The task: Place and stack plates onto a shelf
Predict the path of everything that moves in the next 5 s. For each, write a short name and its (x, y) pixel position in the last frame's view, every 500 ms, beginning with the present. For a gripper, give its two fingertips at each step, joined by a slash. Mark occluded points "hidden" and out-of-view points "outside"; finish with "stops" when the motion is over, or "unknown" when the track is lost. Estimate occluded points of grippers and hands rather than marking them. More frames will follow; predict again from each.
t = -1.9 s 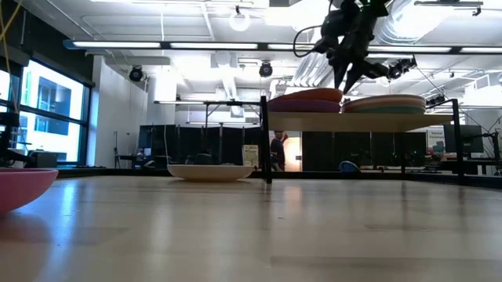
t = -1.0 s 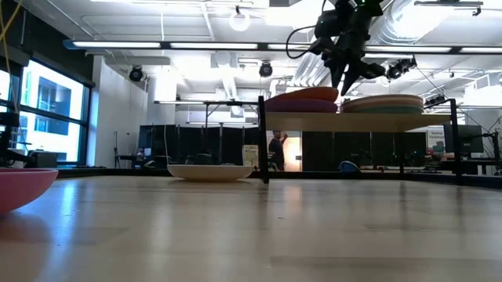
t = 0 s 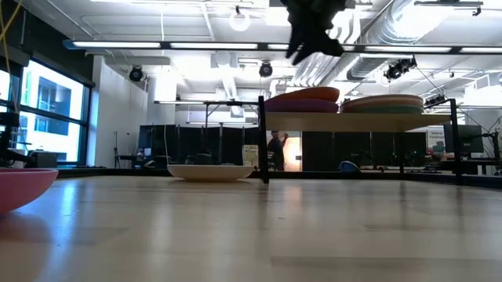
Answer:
robot's left gripper: outside outside outside outside outside outside outside outside (160, 0)/outside (151, 14)/(151, 10) (122, 46)/(119, 44)
robot's right gripper: (291, 61)/(296, 65) (272, 80)/(276, 84) (270, 96)/(275, 100) (281, 103)/(287, 105) (283, 94)/(288, 97) (297, 89)/(303, 91) (297, 95)/(303, 97) (292, 94)/(297, 97) (295, 75)/(300, 78) (289, 50)/(294, 56) (275, 26)/(280, 34)

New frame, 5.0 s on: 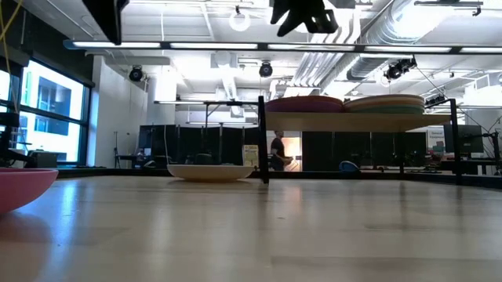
pink plate: (17, 189) (17, 189) (17, 189) (17, 189) (17, 189) (19, 184) (15, 165) (9, 157) (3, 154) (29, 134) (55, 114)
robot's left gripper: (122, 46)/(119, 44) (65, 55)/(55, 51) outside outside outside outside outside outside outside outside (15, 122)/(15, 122)
robot's right gripper: (275, 26)/(280, 34) (275, 22)/(280, 32) (287, 0)/(290, 13) outside/(295, 6) outside/(295, 6) outside/(295, 5) outside/(295, 5) outside/(295, 5) outside/(309, 8) outside/(321, 1) outside/(316, 14)

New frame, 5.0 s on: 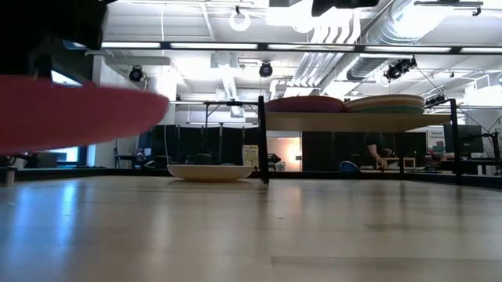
pink plate: (55, 114) (110, 58) (173, 46) (163, 42) (182, 35) (212, 41) (242, 56) (278, 72) (308, 69) (285, 61) (281, 61)
robot's left gripper: (15, 122)/(15, 122) (105, 90)/(105, 90) (147, 79)/(147, 79) (145, 80)/(145, 80) (161, 68)/(161, 68) (168, 69)/(168, 68) (174, 70)/(175, 68) (187, 62)/(193, 45) (195, 21)/(198, 2) (183, 21)/(186, 8) (182, 32)/(185, 23)
robot's right gripper: outside/(316, 14) (272, 13)/(284, 34) (259, 20)/(272, 38) (268, 23)/(281, 41) (277, 30)/(289, 47) (290, 44)/(291, 45) (292, 47)/(292, 47) (310, 53)/(310, 53) (332, 55)/(332, 55) (313, 57)/(313, 57) (309, 59)/(309, 59)

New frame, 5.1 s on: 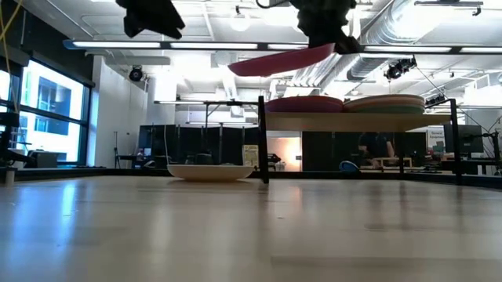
pink plate: (282, 62) (292, 64) (299, 69) (299, 80) (302, 92) (305, 99) stops
robot's left gripper: (182, 36)/(185, 28) (170, 54)/(172, 49) (170, 55)/(172, 50) (171, 63)/(175, 59) (172, 65)/(176, 60) stops
robot's right gripper: (310, 61)/(310, 61) (319, 67)/(319, 67) (325, 72)/(325, 72) (323, 85)/(323, 85) (330, 97)/(330, 97) (330, 102)/(330, 102) (326, 103)/(330, 106) (328, 100)/(333, 104) (326, 90)/(331, 94) (328, 98)/(334, 102) (327, 98)/(333, 102)

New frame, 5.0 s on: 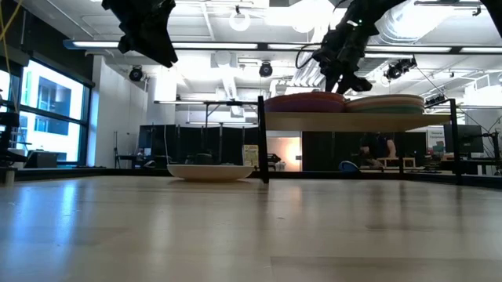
beige plate: (210, 172) (210, 172) (210, 172) (210, 172) (210, 171) (202, 161) (189, 146) (195, 100) (215, 77) (226, 70) (235, 62)
robot's left gripper: (172, 67)/(176, 63) (177, 94)/(179, 93) (188, 127)/(186, 128) (188, 158)/(185, 160) (186, 174)/(183, 177) (185, 175)/(185, 176) (177, 154)/(177, 154) (174, 104)/(174, 104) (189, 80)/(189, 80) (193, 77)/(193, 77) (202, 71)/(202, 71)
robot's right gripper: (327, 98)/(333, 102) (319, 72)/(323, 77) (313, 64)/(317, 69) (313, 63)/(316, 69) (313, 64)/(316, 69) (313, 64)/(316, 69) (309, 63)/(312, 69) (297, 63)/(300, 68) (290, 63)/(294, 67) (276, 54)/(281, 58) (272, 50)/(277, 54)

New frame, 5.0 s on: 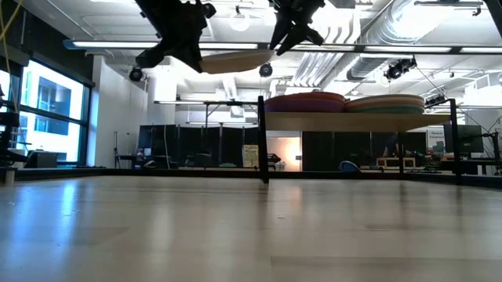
beige plate: (235, 62) (240, 57) (243, 55) (246, 54) (253, 58) (267, 74) (293, 83) (304, 87) (303, 91) (304, 97) (304, 97)
robot's left gripper: (202, 71)/(202, 71) (208, 66)/(208, 66) (214, 60)/(213, 61) (215, 58)/(212, 63) (218, 48)/(218, 56) stops
robot's right gripper: (272, 50)/(277, 54) (273, 51)/(276, 54) (276, 54)/(276, 54) (279, 56)/(279, 56) (284, 61)/(284, 61) (294, 67)/(294, 67) (317, 77)/(317, 77) (330, 86)/(330, 86) (328, 96)/(328, 96) stops

